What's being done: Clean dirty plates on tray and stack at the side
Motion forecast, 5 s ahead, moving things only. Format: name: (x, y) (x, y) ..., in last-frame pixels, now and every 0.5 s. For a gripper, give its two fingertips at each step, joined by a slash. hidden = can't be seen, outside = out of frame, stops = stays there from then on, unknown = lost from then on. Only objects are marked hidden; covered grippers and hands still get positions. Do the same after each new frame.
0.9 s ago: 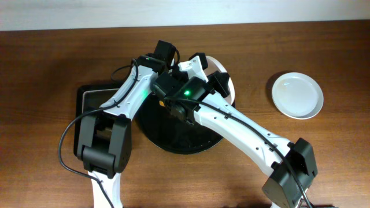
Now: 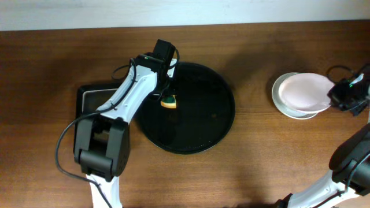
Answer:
pale pink plate: (306, 92) (298, 94) (298, 94) hidden (298, 94) stops
green and yellow sponge: (169, 99) (124, 109) (98, 122) stops
robot's left gripper: (172, 91)/(172, 91) (121, 100)/(121, 100) (91, 116)/(112, 114) (86, 97)/(119, 93) (86, 97)/(120, 93) (87, 97)/(120, 93) (87, 97)/(120, 93) (68, 105)/(106, 99) (75, 131)/(111, 127) (90, 134)/(122, 131) (90, 134)/(122, 131)
robot's right gripper: (329, 104)/(329, 104) (296, 73)/(311, 83) (242, 82)/(259, 83) (211, 107)/(235, 89) (265, 117)/(302, 95) (260, 131)/(291, 126) (258, 128)/(287, 125) stops

